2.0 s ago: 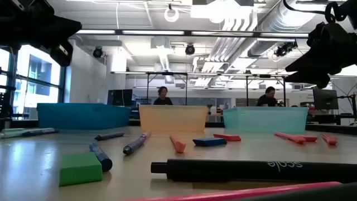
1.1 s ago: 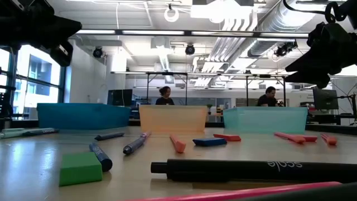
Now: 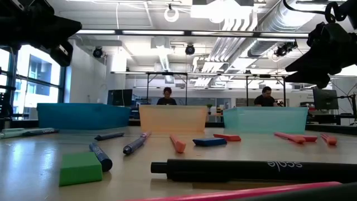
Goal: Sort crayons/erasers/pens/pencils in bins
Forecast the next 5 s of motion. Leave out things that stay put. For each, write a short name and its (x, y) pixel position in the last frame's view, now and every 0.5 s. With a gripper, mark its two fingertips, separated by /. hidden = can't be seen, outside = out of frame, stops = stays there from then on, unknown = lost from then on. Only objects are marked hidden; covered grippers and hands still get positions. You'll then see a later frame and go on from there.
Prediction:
robot's left gripper: (81, 26)/(81, 26) (83, 28)/(83, 28) (83, 27)/(83, 27) (86, 28)/(86, 28) (86, 32)/(83, 27) (89, 26)/(82, 11) outside (104, 12)/outside outside outside (87, 46)/(97, 38)

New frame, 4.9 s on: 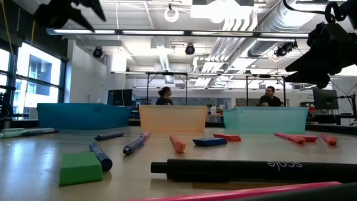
robot's left gripper: (94, 36)/(103, 27) (76, 79)/(88, 75) (37, 83)/(48, 85) (39, 91)/(51, 90) (45, 110)/(58, 110) (46, 121)/(59, 122) (51, 126)/(63, 128) (45, 128)/(58, 130) (45, 130)/(58, 132) (46, 133)/(56, 135) (56, 135)/(58, 136)

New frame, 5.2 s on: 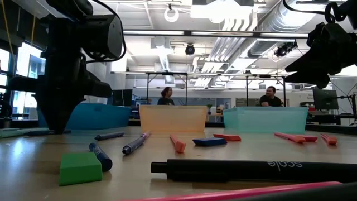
dark blue crayon: (49, 132) (75, 109) (96, 90) hidden hidden hidden hidden hidden hidden hidden hidden
robot's left gripper: (57, 136)/(58, 136) (71, 124)/(72, 124) (107, 81)/(107, 80) (103, 85)/(103, 85) (95, 108)/(95, 108) (92, 115)/(93, 115) (90, 115)/(95, 114) (114, 84)/(119, 82) (120, 55)/(124, 51) (111, 69)/(115, 66) (113, 71)/(117, 67)
robot's right gripper: (284, 72)/(284, 81) (284, 72)/(284, 81) (284, 72)/(284, 81) (284, 72)/(284, 82) (284, 72)/(284, 82) (284, 71)/(283, 81) (280, 69)/(284, 82) (276, 39)/(276, 57) (270, 29)/(272, 47) (272, 49)/(283, 64) (292, 85)/(311, 96)

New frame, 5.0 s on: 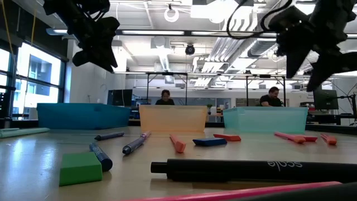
pink eraser: (306, 138) (306, 138) (306, 138) (306, 138) (306, 138) (307, 138) (311, 138) (299, 129) (264, 101) (234, 77) hidden
pink pencil with orange cap: (289, 137) (289, 137) (289, 137) (289, 137) (289, 137) (279, 136) stops
robot's left gripper: (113, 71)/(116, 67) (113, 71)/(117, 67) (113, 71)/(117, 67) (113, 71)/(117, 67) (113, 71)/(117, 67) (113, 71)/(117, 67) (113, 71)/(116, 67) (113, 71)/(116, 67) (113, 71)/(116, 67) (113, 71)/(116, 67) (122, 64)/(126, 61)
robot's right gripper: (291, 83)/(310, 94) (296, 107)/(318, 112) (302, 124)/(314, 126) (295, 123)/(311, 126) (298, 135)/(316, 136) (301, 143)/(319, 143) (311, 144)/(317, 144) (310, 137)/(316, 137) (247, 100)/(252, 103) (231, 73)/(234, 76) (242, 76)/(245, 77)

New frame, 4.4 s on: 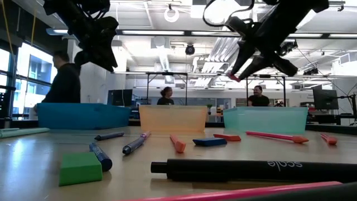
robot's left gripper: (113, 71)/(116, 67) (119, 66)/(123, 63) (128, 59)/(132, 56) (133, 74)/(137, 71) (126, 80)/(130, 78) (115, 90)/(120, 88) (113, 96)/(117, 94) (114, 96)/(118, 95) (115, 97)/(119, 95) (116, 97)/(124, 93) (119, 91)/(128, 86)
robot's right gripper: (231, 76)/(235, 79) (241, 74)/(243, 76) (250, 89)/(252, 91) (248, 105)/(250, 106) (248, 106)/(250, 107) (244, 106)/(247, 107) (248, 108)/(250, 108) (252, 111)/(255, 112) (247, 110)/(255, 112) (244, 94)/(251, 96) (243, 90)/(249, 93)

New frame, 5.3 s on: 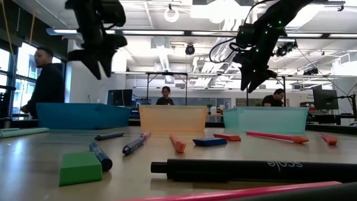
pink pencil with orange cap: (278, 136) (278, 136) (278, 136) (278, 136) (278, 136) (278, 136) (278, 136) (278, 136) (270, 136) (274, 136) (274, 110)
robot's left gripper: (98, 79)/(106, 77) (90, 78)/(97, 75) (86, 70)/(94, 65) (78, 66)/(88, 61) (80, 77)/(92, 71) (78, 65)/(89, 58) (79, 53)/(89, 44) (79, 53)/(88, 44) (78, 53)/(86, 44) (78, 53)/(85, 44) (77, 53)/(83, 43)
robot's right gripper: (241, 90)/(247, 92) (233, 87)/(241, 90) (227, 81)/(235, 86) (232, 75)/(241, 81) (252, 77)/(261, 82) (278, 93)/(285, 96) (289, 124)/(294, 124) (292, 142)/(298, 139) (301, 149)/(307, 149) (306, 145)/(307, 145) (304, 116)/(304, 116)

